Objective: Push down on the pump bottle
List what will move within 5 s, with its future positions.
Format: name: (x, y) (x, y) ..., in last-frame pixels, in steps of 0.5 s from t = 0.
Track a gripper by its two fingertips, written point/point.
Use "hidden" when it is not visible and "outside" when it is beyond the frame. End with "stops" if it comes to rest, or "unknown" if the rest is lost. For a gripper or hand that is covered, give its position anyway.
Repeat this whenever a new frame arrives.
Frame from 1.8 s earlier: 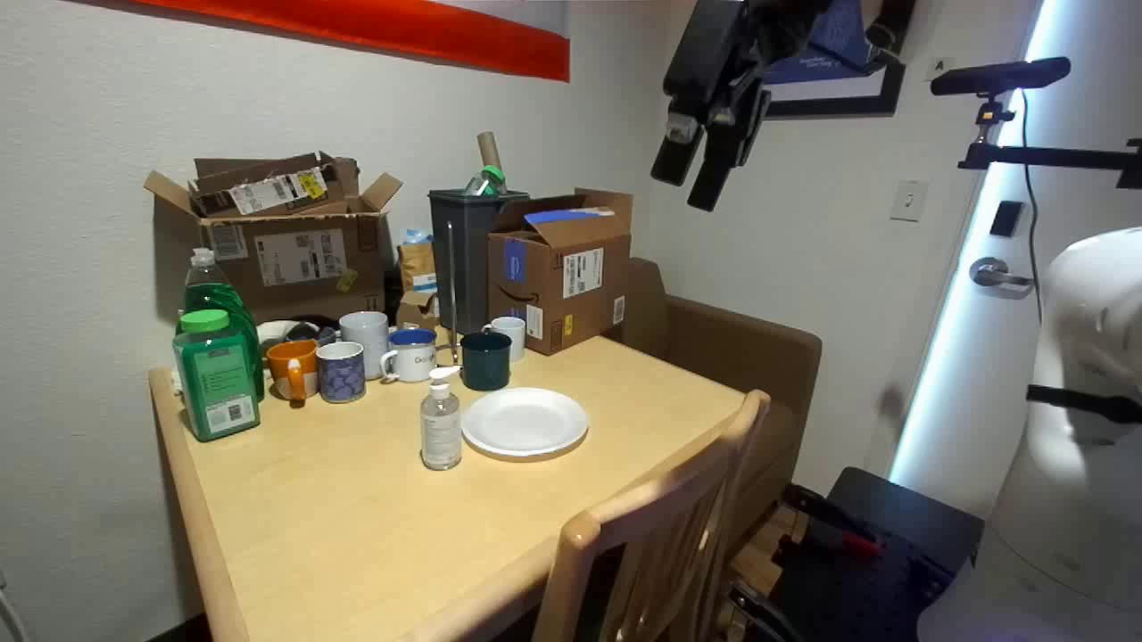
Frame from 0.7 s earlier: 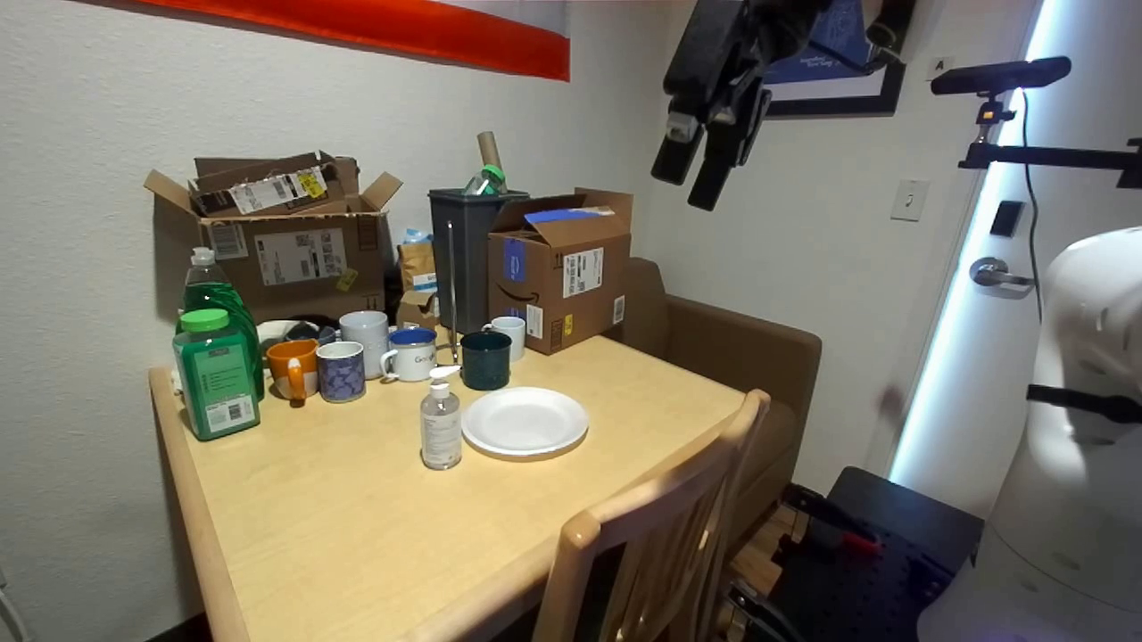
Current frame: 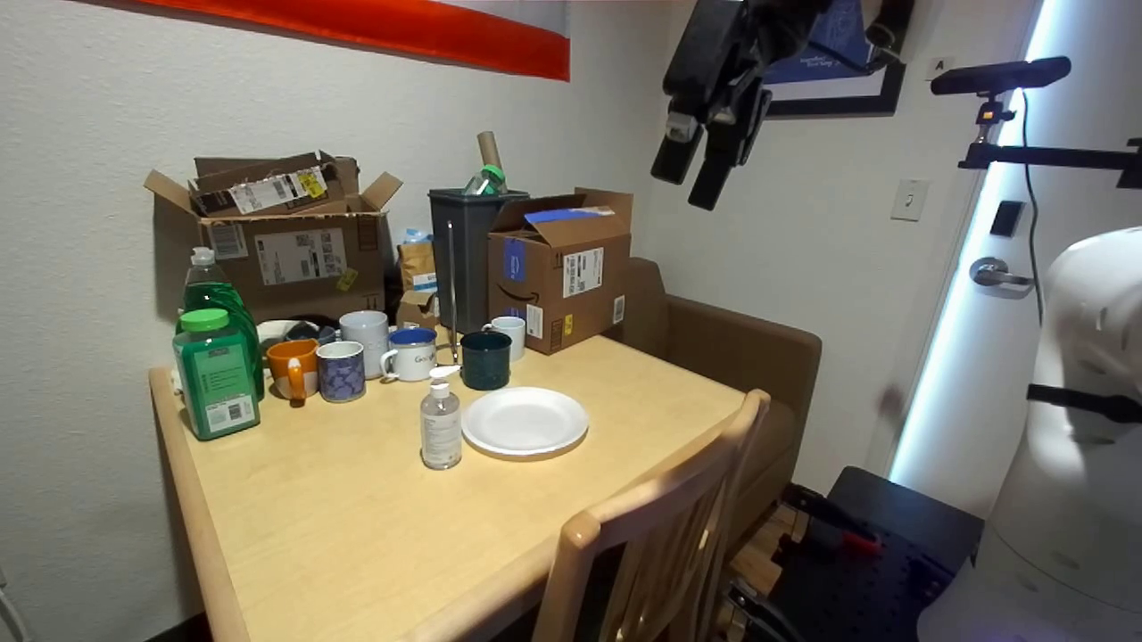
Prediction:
gripper: (694, 205)/(665, 180) (683, 193)/(649, 164) (652, 134)/(613, 90) (633, 88)/(590, 32) (591, 82)/(541, 29) (554, 84)/(498, 33) (532, 90)/(474, 42) (502, 92)/(472, 68) (509, 117)/(508, 116) (524, 127)/(524, 127) (508, 148)/(507, 148)

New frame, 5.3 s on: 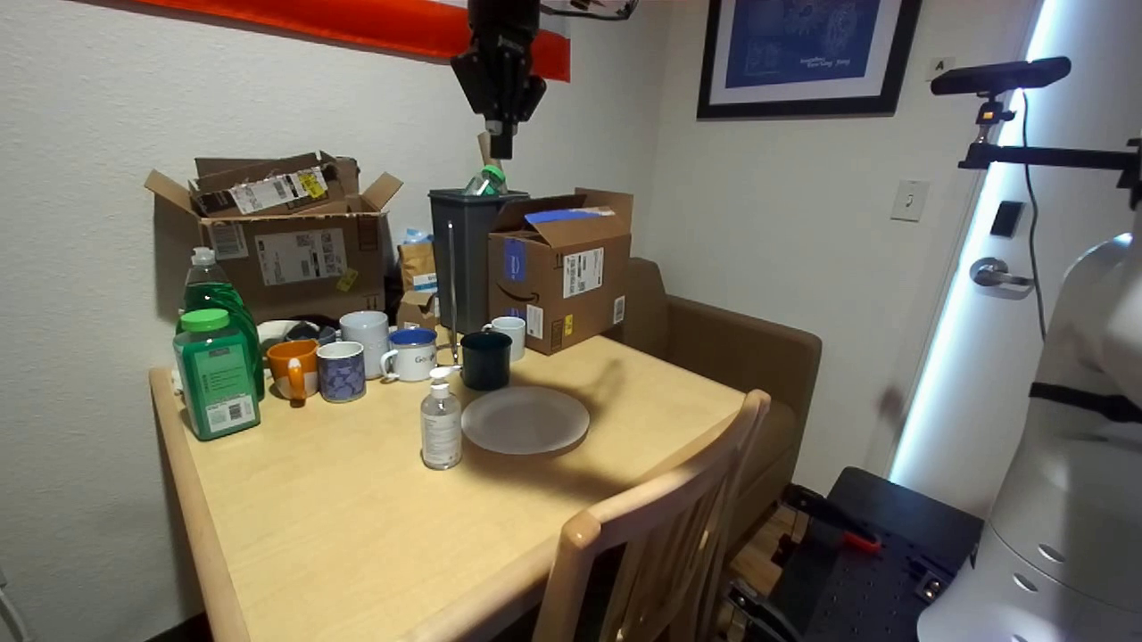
gripper: (499, 158)/(498, 158) (482, 175)/(482, 175) (479, 202)/(478, 202) (483, 217)/(483, 217) (481, 220)/(480, 220) (481, 221)/(480, 221) (471, 242)/(471, 242) (456, 273)/(456, 273) (436, 291)/(436, 291) (437, 314)/(436, 314) (442, 325)/(442, 325)

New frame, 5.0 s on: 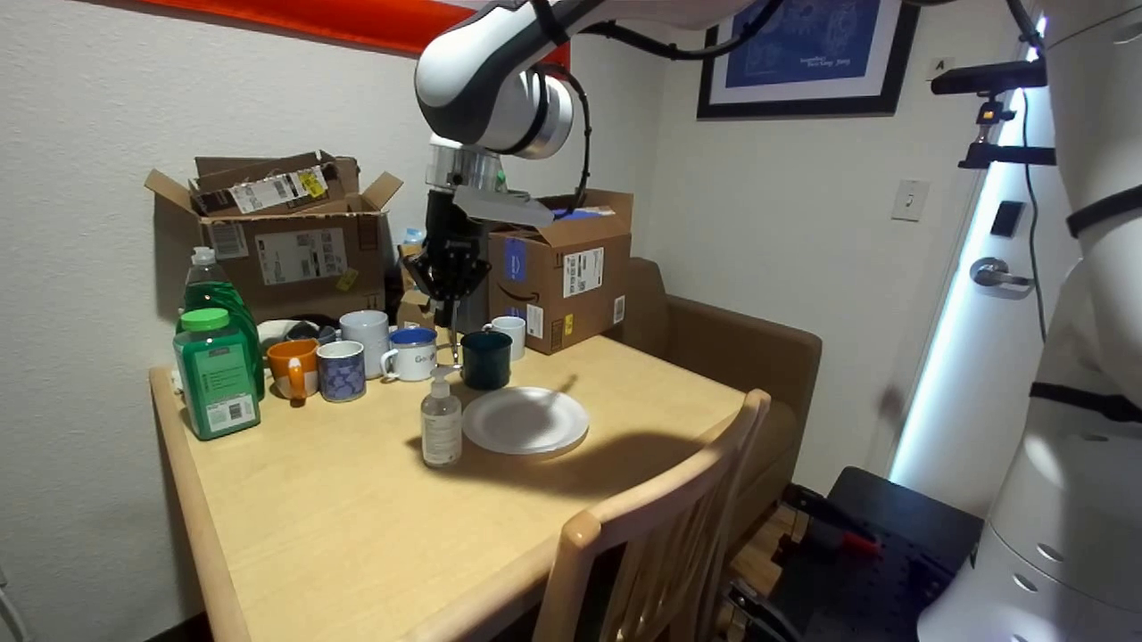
gripper: (442, 325)/(442, 325) (444, 343)/(444, 343) (450, 364)/(449, 364) (452, 376)/(451, 376) (444, 367)/(444, 367) (439, 354)/(439, 354) (441, 358)/(441, 358) (438, 355)/(437, 355) (441, 361)/(440, 361) (441, 369)/(441, 369) (441, 371)/(441, 371)

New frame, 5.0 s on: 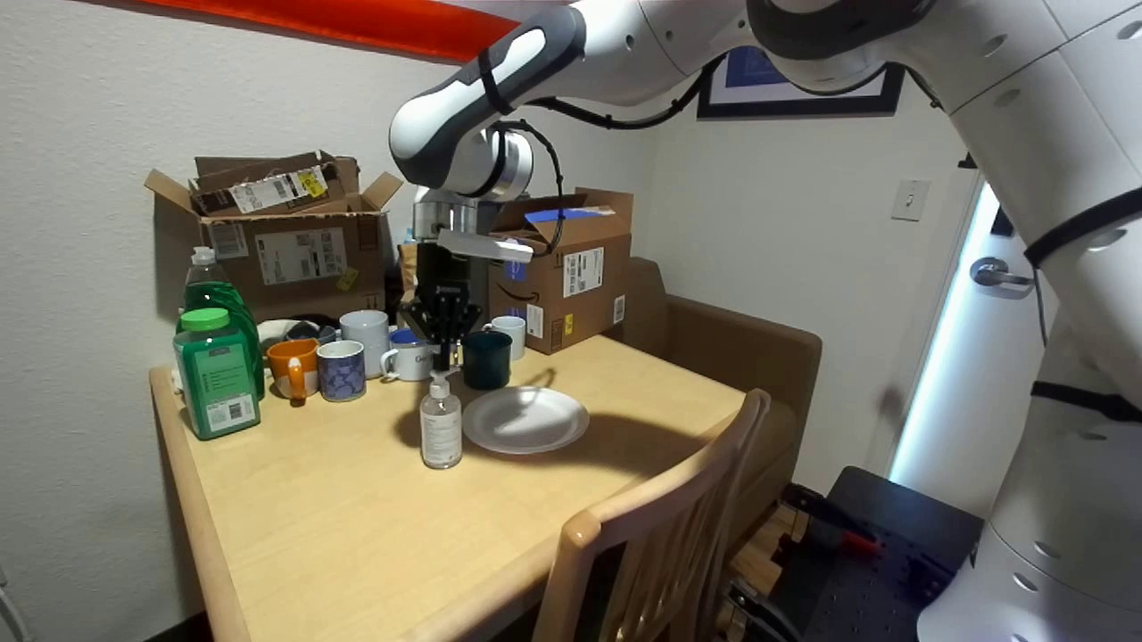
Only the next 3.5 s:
gripper: (441, 371)/(441, 371) (442, 372)/(441, 372) (441, 379)/(441, 379) (437, 374)/(436, 374) (422, 312)/(421, 312) (441, 266)/(441, 265) (470, 259)/(455, 257) (470, 260)/(455, 258)

